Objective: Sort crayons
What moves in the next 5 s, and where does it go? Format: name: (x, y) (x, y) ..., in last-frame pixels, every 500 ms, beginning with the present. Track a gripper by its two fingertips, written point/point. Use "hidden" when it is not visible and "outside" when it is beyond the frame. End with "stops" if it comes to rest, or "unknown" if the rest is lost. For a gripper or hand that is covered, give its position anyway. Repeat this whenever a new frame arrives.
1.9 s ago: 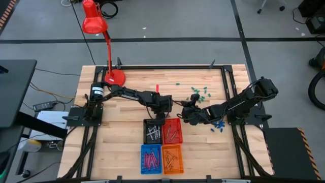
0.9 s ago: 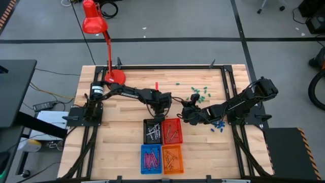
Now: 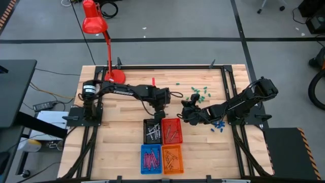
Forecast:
robot's left gripper: (163, 106)/(163, 108) (168, 122)/(168, 123) (176, 146)/(175, 147) (176, 156)/(175, 157) (175, 151)/(173, 156) (168, 118)/(168, 122) (164, 108)/(164, 111) (163, 109)/(163, 114) (163, 111)/(163, 115) (162, 111)/(162, 114) (161, 110)/(161, 110)
robot's right gripper: (182, 102)/(182, 101) (185, 96)/(185, 95) (185, 96)/(186, 95) (184, 98)/(184, 97) (184, 98)/(184, 98) (183, 99)/(184, 98) (182, 101)/(182, 100) stops

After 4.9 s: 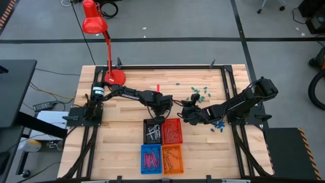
robot's left gripper: (161, 110)/(161, 111) (158, 107)/(158, 108) (154, 106)/(154, 107) (153, 109)/(153, 109) (155, 122)/(155, 122) (154, 126)/(155, 126) (153, 125)/(155, 128) (155, 114)/(156, 117) (157, 112)/(157, 115) (156, 114)/(156, 118) (155, 115)/(155, 120)

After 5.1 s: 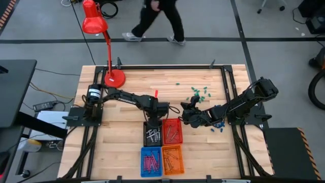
robot's left gripper: (155, 115)/(155, 119) (154, 110)/(154, 114) (153, 110)/(154, 112) (154, 110)/(154, 111) (151, 108)/(152, 108) (148, 118)/(148, 119) (149, 132)/(150, 133) (150, 133)/(150, 134) (150, 132)/(152, 134) (153, 115)/(154, 118) (151, 81)/(151, 83)
robot's right gripper: (181, 103)/(181, 103) (181, 103)/(181, 103) (181, 103)/(181, 103) (181, 103)/(181, 102) (182, 101)/(182, 101) (182, 101)/(182, 101) (182, 104)/(182, 103) (182, 104)/(182, 103) (182, 104)/(182, 103) (180, 101)/(180, 100) (185, 71)/(185, 71)

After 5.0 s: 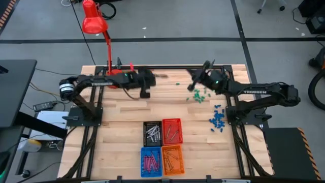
robot's left gripper: (151, 81)/(151, 83) (155, 75)/(156, 76) (157, 77)/(157, 78) (146, 67)/(147, 68) (133, 73)/(133, 74) (131, 79)/(132, 79) (127, 77)/(127, 77) (123, 79)/(123, 79) stops
robot's right gripper: (185, 71)/(185, 71) (185, 60)/(185, 60) (185, 54)/(185, 54) (189, 48)/(189, 48) (200, 58)/(200, 58) (198, 76)/(198, 76) (205, 73)/(205, 73) (207, 70)/(207, 70) (208, 69)/(208, 69) (208, 70)/(208, 70) (207, 79)/(207, 79)

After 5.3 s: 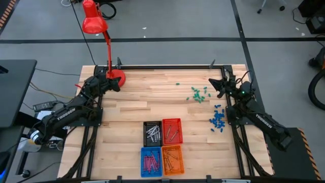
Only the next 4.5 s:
robot's left gripper: (121, 77)/(121, 77) (121, 77)/(121, 77) (121, 77)/(121, 77) (118, 77)/(119, 77) (118, 80)/(118, 80) (118, 81)/(119, 81) (123, 88)/(123, 88) stops

